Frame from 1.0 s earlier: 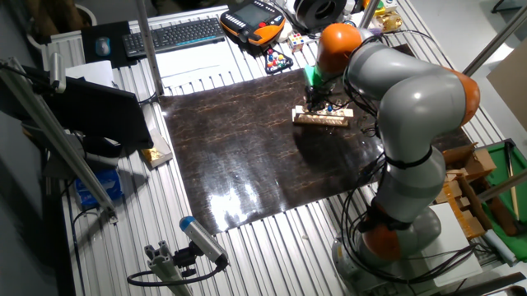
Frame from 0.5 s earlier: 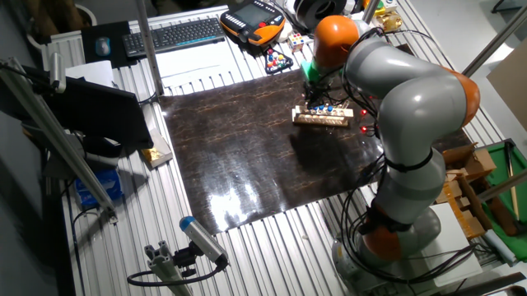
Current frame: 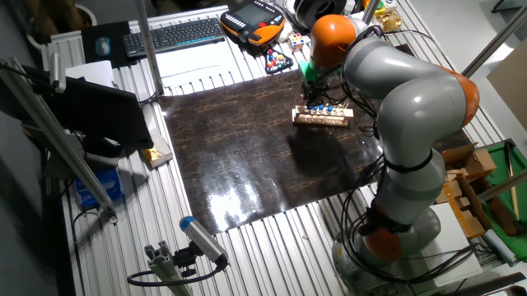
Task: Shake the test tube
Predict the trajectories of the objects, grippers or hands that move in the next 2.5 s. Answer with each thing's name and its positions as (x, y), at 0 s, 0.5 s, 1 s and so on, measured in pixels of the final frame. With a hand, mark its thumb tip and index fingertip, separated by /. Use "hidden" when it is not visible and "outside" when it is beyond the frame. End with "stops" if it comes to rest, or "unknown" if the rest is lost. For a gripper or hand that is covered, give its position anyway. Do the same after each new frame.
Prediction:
human hand: outside outside outside (195, 7)/(191, 12) (191, 14)/(190, 22) (195, 13)/(198, 23)

